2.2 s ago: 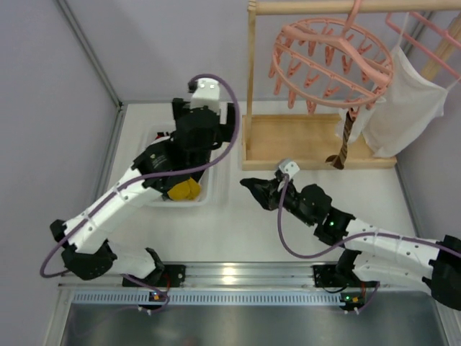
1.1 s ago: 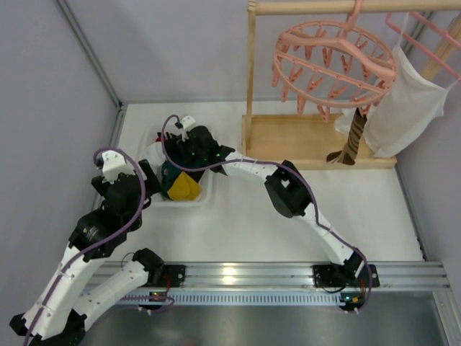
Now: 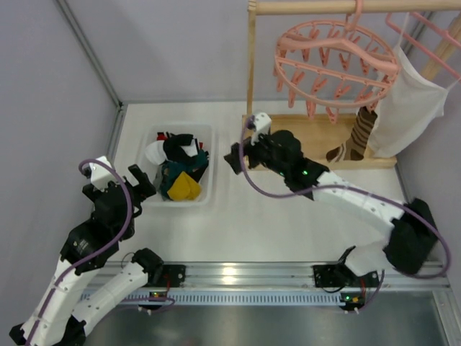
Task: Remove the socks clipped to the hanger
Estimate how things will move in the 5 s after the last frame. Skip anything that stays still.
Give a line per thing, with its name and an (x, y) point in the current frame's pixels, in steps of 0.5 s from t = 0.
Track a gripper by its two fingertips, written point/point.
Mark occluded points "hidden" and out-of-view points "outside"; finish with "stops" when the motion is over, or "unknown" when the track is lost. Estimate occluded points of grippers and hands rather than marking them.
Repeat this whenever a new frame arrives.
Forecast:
brown striped sock: (355, 139) (357, 136) (357, 136) (358, 134) (354, 133) (337, 134) (298, 142) (281, 144) (277, 146) (272, 148) (270, 150)
white sock: (376, 121) (362, 119) (373, 120) (367, 120) (374, 121) (368, 122) (351, 131) (345, 142) (327, 132) (351, 146) (329, 138)
pink round clip hanger: (336, 65) (336, 65) (336, 65) (337, 65) (338, 66) (339, 66) (336, 63) (347, 67) (339, 63) (336, 62) (340, 64)
robot's left gripper: (116, 186)/(144, 174) (127, 184)/(155, 174) (133, 183)/(161, 175) (137, 182)/(165, 176) (140, 181)/(169, 176) (162, 165)/(190, 160) (238, 122)/(271, 130) (276, 100)/(310, 112) (268, 91)/(300, 100) (276, 92)/(307, 103) (282, 97)/(305, 107)
robot's right gripper: (224, 156)/(245, 140) (322, 151)/(350, 156) (355, 151)/(378, 166) (346, 143)/(368, 150) (350, 137)/(351, 137) (318, 140)/(319, 140) (281, 150)/(282, 150) (270, 152)/(270, 152) (267, 154)/(268, 154) (261, 153)/(262, 152) (259, 153)/(259, 153)

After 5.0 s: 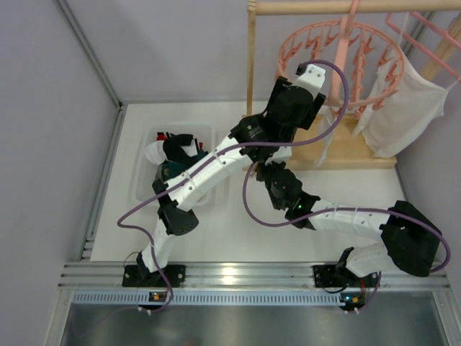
brown striped sock: (269, 150) (269, 150) (271, 168) (265, 183) (253, 186) (206, 171) (175, 161) (174, 164) stops
white sock: (327, 137) (331, 142) (331, 140) (332, 143) (333, 143) (330, 142) (328, 141) (332, 143) (334, 144) (329, 138) (333, 134)
robot's left gripper: (282, 97)/(305, 107) (279, 92)/(296, 99) (289, 95)/(296, 98) (273, 103)/(296, 112) (195, 127)/(227, 129) (124, 160)/(156, 151) (105, 178)/(136, 166) (112, 183)/(141, 172) (111, 185)/(140, 172) (135, 176)/(164, 168) (150, 179)/(177, 175)
robot's right gripper: (259, 153)/(259, 153) (257, 155)/(257, 155) (258, 161)/(258, 160) (274, 179)/(275, 179) (263, 185)/(263, 185) (189, 164)/(189, 164) (162, 165)/(162, 165) (164, 177)/(170, 172) (173, 167)/(189, 152) (249, 173)/(274, 162) (312, 174)/(338, 176)

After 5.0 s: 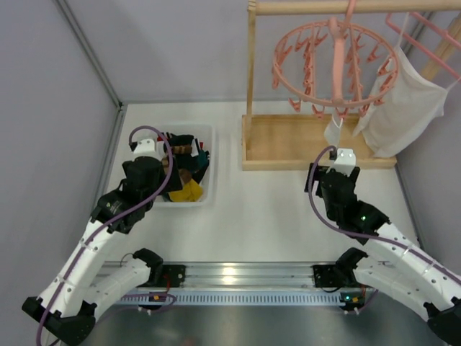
white sock: (333, 134) (332, 135) (329, 138) (311, 142) (299, 149) (293, 152) (290, 153) (289, 154) (286, 157) (276, 184) (279, 191)
robot's left gripper: (150, 179)/(177, 175) (154, 180)/(182, 177) (169, 162)/(195, 158) (261, 115)/(294, 122) (290, 113)/(320, 124) (296, 108)/(321, 117) (294, 102)/(316, 109) (297, 101)/(314, 107) (304, 103)/(315, 108) (305, 104)/(315, 107) (273, 118)/(302, 127)
robot's right gripper: (312, 174)/(338, 176) (324, 160)/(333, 161) (321, 160)/(321, 160) (291, 172)/(292, 172) (279, 172)/(280, 172) (277, 173)/(278, 172) (275, 173)/(275, 173) (274, 173)/(275, 173) (271, 174)/(272, 174) (274, 181)/(275, 181) (281, 185)/(281, 185)

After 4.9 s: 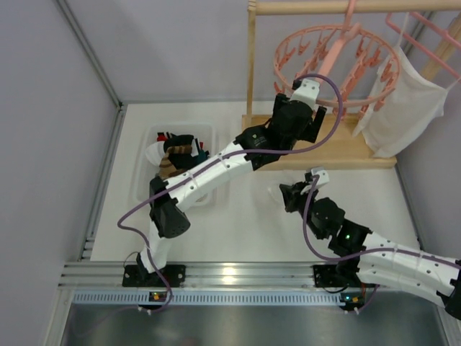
white sock: (281, 190) (275, 196) (206, 175) (172, 175) (171, 175) (175, 172) stops
robot's left gripper: (287, 115)/(312, 123) (212, 135)/(242, 138) (110, 161)/(140, 147) (105, 179)/(134, 164) (103, 186)/(131, 170) (112, 182)/(140, 168) (139, 175)/(166, 169) (131, 177)/(159, 174) stops
robot's right gripper: (281, 184)/(281, 184) (274, 191)/(275, 191) (208, 173)/(209, 172) (163, 172)/(164, 172) (169, 182)/(172, 180) (175, 176)/(192, 162) (265, 164)/(293, 157) (329, 172)/(363, 171) (347, 181)/(381, 180) stops

